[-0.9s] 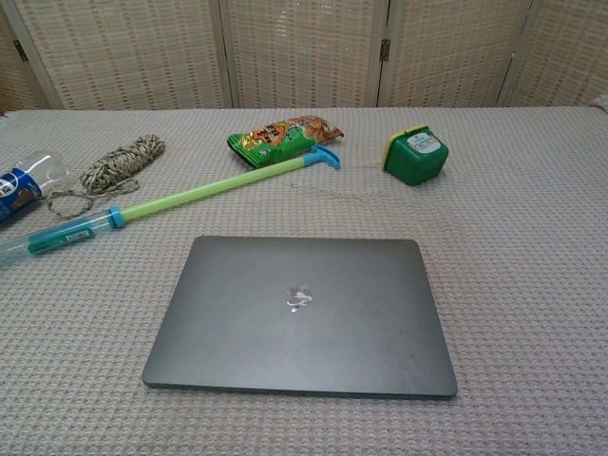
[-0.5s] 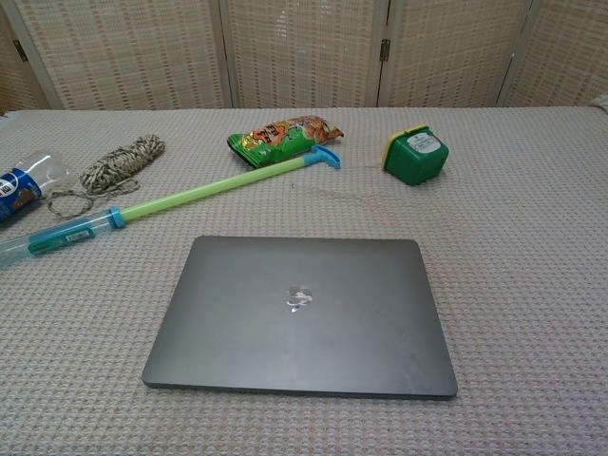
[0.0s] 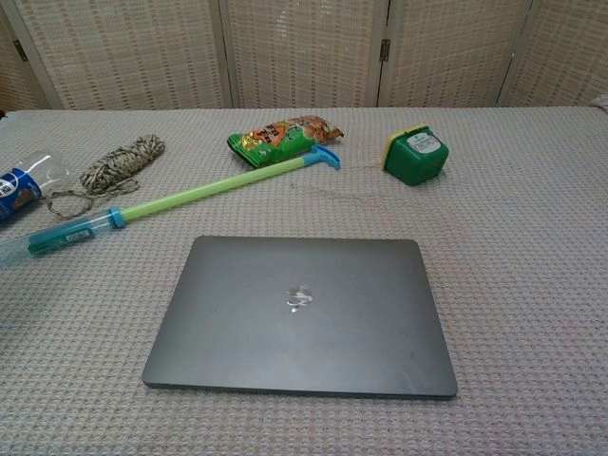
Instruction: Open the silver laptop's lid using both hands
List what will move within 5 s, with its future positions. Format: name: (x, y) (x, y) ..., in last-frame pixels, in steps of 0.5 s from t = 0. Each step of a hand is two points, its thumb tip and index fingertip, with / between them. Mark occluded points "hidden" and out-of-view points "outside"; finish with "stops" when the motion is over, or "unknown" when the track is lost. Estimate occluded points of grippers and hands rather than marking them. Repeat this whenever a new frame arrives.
silver laptop: (300, 315) (300, 315) (300, 315) (300, 315) (300, 315) (301, 310) (303, 294) (302, 270) (299, 255) (297, 250) (296, 246)
left robot hand: outside outside (231, 348)/(320, 252) (282, 387)/(374, 299) (306, 402)/(391, 317) (307, 393)/(381, 309) (313, 362)/(370, 293) (314, 300)/(362, 249) (311, 246)/(360, 189) (308, 222)/(358, 162) (307, 216)/(356, 158)
right robot hand: outside outside outside outside outside outside outside outside (606, 302)/(561, 253) (554, 309)/(477, 274) (460, 305)/(383, 284)

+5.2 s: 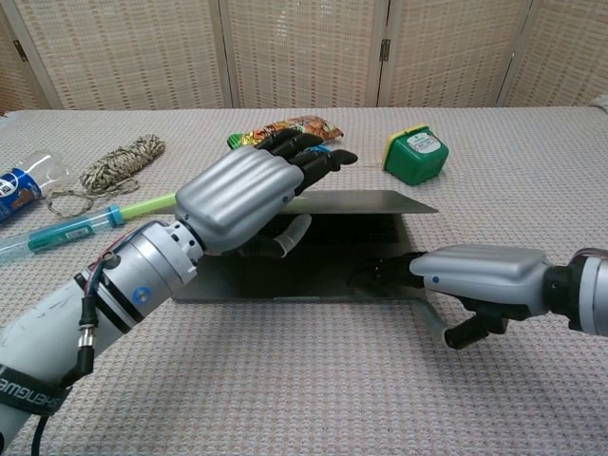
silver laptop: (295, 245) (288, 238) (286, 234) (289, 217) (292, 191) (289, 178) (287, 164) (286, 159) (286, 158) (289, 161) (290, 162)
green and blue water squirter: (158, 203) (156, 196) (156, 190) (156, 187) (156, 185) stops
clear plastic bottle with blue label: (28, 184) (25, 180) (22, 175) stops
left robot hand: (308, 217)/(356, 160) (302, 215)/(351, 160) (297, 199)/(343, 144) (289, 160)/(325, 105) (283, 114)/(310, 55) (282, 92)/(301, 25) (260, 69)/(266, 9) (229, 61)/(226, 7) (200, 66)/(192, 16) (177, 78)/(177, 24) (111, 101)/(123, 30)
right robot hand: (415, 300)/(349, 283) (401, 304)/(336, 290) (396, 301)/(334, 286) (393, 296)/(332, 282) (390, 292)/(330, 278) (385, 287)/(327, 275) (382, 284)/(324, 274) (380, 282)/(323, 273) (381, 281)/(323, 273) (387, 274)/(326, 262) (474, 205)/(400, 187)

